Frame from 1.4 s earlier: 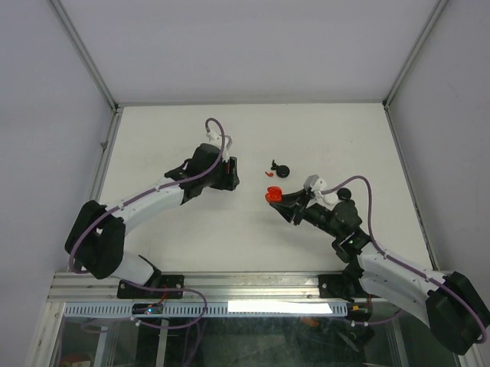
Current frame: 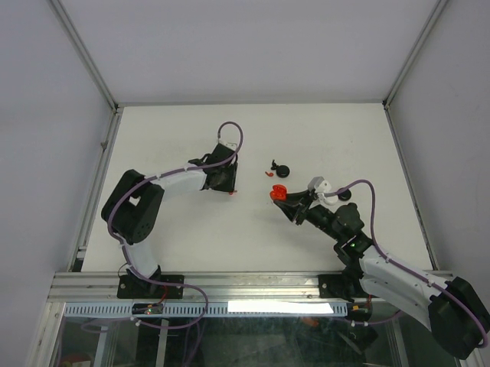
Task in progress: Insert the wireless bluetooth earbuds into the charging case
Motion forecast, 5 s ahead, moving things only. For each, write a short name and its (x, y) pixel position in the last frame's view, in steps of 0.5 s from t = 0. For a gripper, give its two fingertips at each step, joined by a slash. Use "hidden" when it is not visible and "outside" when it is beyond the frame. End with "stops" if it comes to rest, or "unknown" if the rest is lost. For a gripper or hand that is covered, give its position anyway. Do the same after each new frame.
red charging case: (279, 193) (279, 193) (279, 193) (279, 193) (279, 193) (279, 193) (279, 193) (276, 194) (272, 194) (268, 188) (264, 181)
red earbud: (232, 192) hidden hidden hidden (226, 197) (225, 197) (225, 198) (225, 192) (228, 181) (239, 178) (249, 174)
robot's left gripper: (227, 188)/(233, 189) (225, 193)/(233, 194) (227, 195)/(235, 196) (220, 197)/(228, 198) (216, 195)/(225, 196) (220, 195)/(226, 195) (222, 195)/(227, 196) (223, 193)/(226, 193) (226, 174)/(229, 174) (232, 164)/(235, 164) (246, 168)/(247, 169)
robot's right gripper: (275, 199)/(278, 195) (275, 199)/(278, 195) (275, 199)/(278, 195) (275, 199)/(278, 195) (275, 199)/(278, 195) (275, 199)/(278, 195) (275, 199)/(278, 195) (274, 200)/(278, 196) (269, 200)/(271, 196) (262, 192)/(265, 188) (259, 186)/(262, 181)

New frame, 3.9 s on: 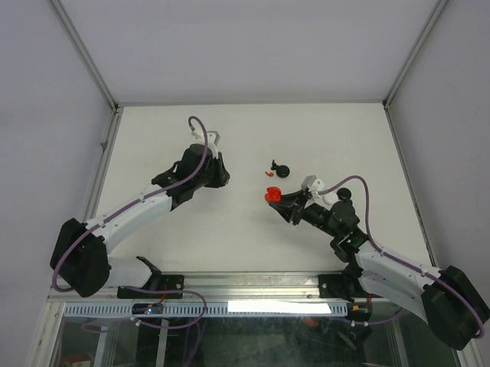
red charging case: (273, 195) (268, 189) (264, 182) (263, 180) (264, 180) (264, 180) (267, 178) (278, 178) (291, 181) (299, 182) (301, 182)
red earbud: (227, 181) (237, 178) (248, 175) (254, 175) (258, 176) (260, 178) hidden hidden hidden hidden hidden
robot's left gripper: (226, 176)/(229, 176) (231, 164)/(234, 165) (243, 166)/(245, 168) (256, 171)/(257, 173) (259, 173)/(261, 175) (259, 175)/(261, 177) (255, 174)/(260, 180) (248, 165)/(261, 172) (260, 168)/(275, 174) (270, 167)/(280, 173) (271, 171)/(279, 178)
robot's right gripper: (270, 201)/(273, 197) (263, 193)/(266, 189) (259, 187)/(262, 182) (258, 187)/(261, 182) (260, 186)/(262, 181) (260, 186)/(263, 181) (261, 185)/(264, 181) (274, 184)/(277, 180) (288, 188)/(292, 184) (294, 189)/(299, 186) (296, 188)/(300, 186)

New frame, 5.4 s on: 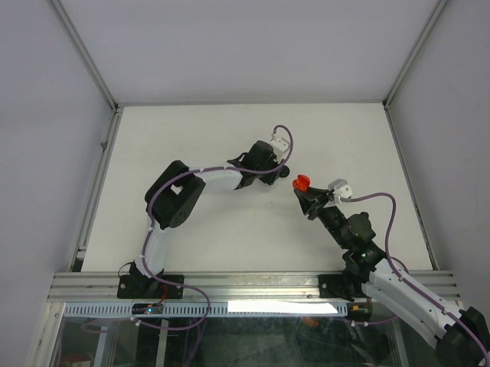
red charging case: (301, 183) (298, 184) (295, 187) (293, 188) (291, 188) (290, 189) (290, 189) (290, 189) (290, 189) (288, 191) (280, 191)
red earbud: hidden hidden hidden (240, 210) (238, 212) (240, 213) (240, 213) (240, 213) (240, 213) (240, 211) (236, 199)
robot's left gripper: (272, 173)/(278, 177) (263, 182)/(267, 184) (243, 203)/(247, 204) (240, 206)/(247, 207) (237, 211)/(244, 212) (237, 206)/(243, 207) (238, 208)/(244, 209) (239, 209)/(245, 210) (239, 209)/(244, 211) (240, 209)/(243, 210) (237, 189)/(241, 190)
robot's right gripper: (296, 189)/(300, 186) (296, 189)/(300, 186) (290, 193)/(295, 190) (287, 195)/(292, 192) (287, 194)/(291, 191) (286, 195)/(290, 192) (286, 195)/(290, 192) (286, 195)/(290, 192) (285, 196)/(289, 193) (284, 198)/(288, 194) (275, 198)/(279, 194)

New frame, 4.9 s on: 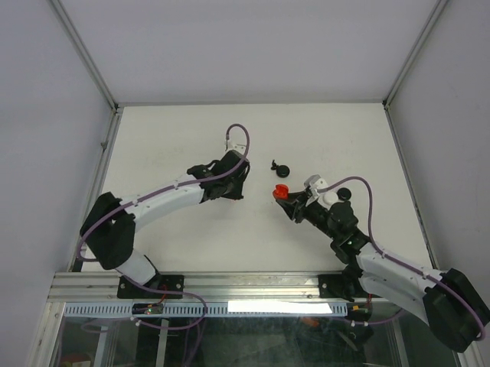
red charging case: (281, 192) (272, 187) (267, 181) stops
red earbud: (236, 199) hidden (262, 177) (266, 177) hidden hidden hidden hidden hidden hidden hidden
robot's left gripper: (237, 193)/(240, 193) (244, 170)/(248, 170) (258, 173)/(260, 174) (265, 172)/(267, 175) (270, 176)/(272, 179) (267, 174)/(270, 176) (264, 175)/(266, 177) stops
robot's right gripper: (277, 198)/(280, 195) (267, 193)/(270, 189) (263, 187)/(266, 183) stops

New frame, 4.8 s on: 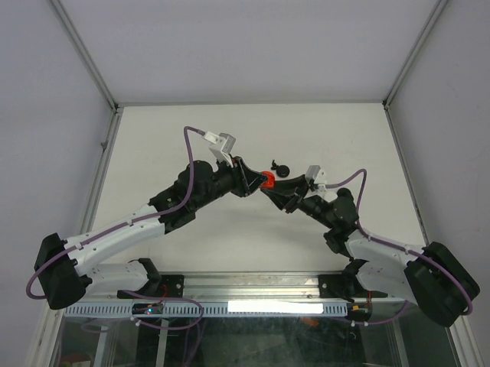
red charging case: (266, 180) (266, 180) (265, 180) (264, 179) (263, 178) (263, 179) (261, 181) (259, 183) (258, 186) (257, 190) (256, 195)
robot's left gripper: (263, 175)/(267, 177) (264, 178)/(269, 179) (256, 173)/(264, 175) (258, 171)/(266, 173) (257, 174)/(263, 175) (259, 175)/(265, 177) (262, 177)/(268, 180) (237, 163)/(250, 168) (250, 175)/(260, 181) (258, 182)/(263, 186) (258, 179)/(262, 186)
robot's right gripper: (262, 186)/(265, 181) (261, 186)/(264, 181) (261, 186)/(264, 182) (259, 184)/(262, 179) (259, 184)/(263, 180) (259, 185)/(262, 180) (258, 187)/(261, 182) (256, 190)/(259, 185) (253, 193)/(255, 188) (253, 193)/(255, 188) (253, 198)/(255, 193)

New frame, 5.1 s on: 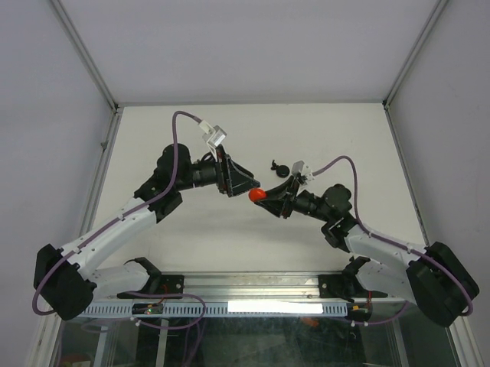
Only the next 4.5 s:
red charging case: (257, 195) (285, 196) (312, 206) (322, 209) (327, 210) stops
black charging case: (283, 171) (283, 171) (283, 171) (283, 171) (283, 171) (283, 171) hidden hidden hidden (260, 193)
robot's left gripper: (253, 175)/(259, 182) (206, 161)/(231, 164) (181, 159)/(208, 158) (174, 162)/(200, 159) (171, 163)/(198, 159) (171, 164)/(197, 159) (171, 166)/(197, 161) (173, 168)/(198, 163) (176, 169)/(201, 165) (186, 173)/(209, 169)
robot's right gripper: (255, 199)/(257, 194) (282, 199)/(286, 198) (310, 208)/(314, 210) (321, 205)/(329, 212) (324, 200)/(338, 209) (297, 186)/(314, 186) (279, 175)/(293, 169) (277, 175)/(288, 169) (277, 176)/(286, 169) (266, 187)/(273, 179)

